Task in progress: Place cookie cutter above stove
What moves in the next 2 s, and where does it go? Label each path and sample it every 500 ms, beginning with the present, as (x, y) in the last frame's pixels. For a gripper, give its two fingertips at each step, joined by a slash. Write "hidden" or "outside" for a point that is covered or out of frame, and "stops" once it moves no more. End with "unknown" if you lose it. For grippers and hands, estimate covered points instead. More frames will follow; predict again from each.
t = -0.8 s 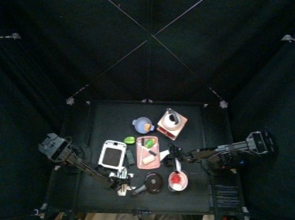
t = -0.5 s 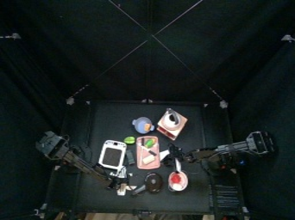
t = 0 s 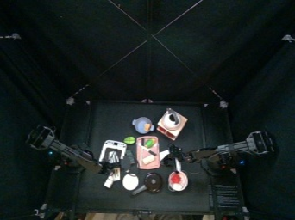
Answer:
left gripper: (118, 176)/(117, 158) (108, 146)/(99, 134) (110, 142)/(99, 131) (110, 141)/(100, 130) (111, 140)/(100, 129)
right gripper: (159, 158)/(177, 172) (159, 158)/(177, 171) (157, 158)/(175, 170) (154, 158)/(171, 169) (154, 159)/(171, 170)

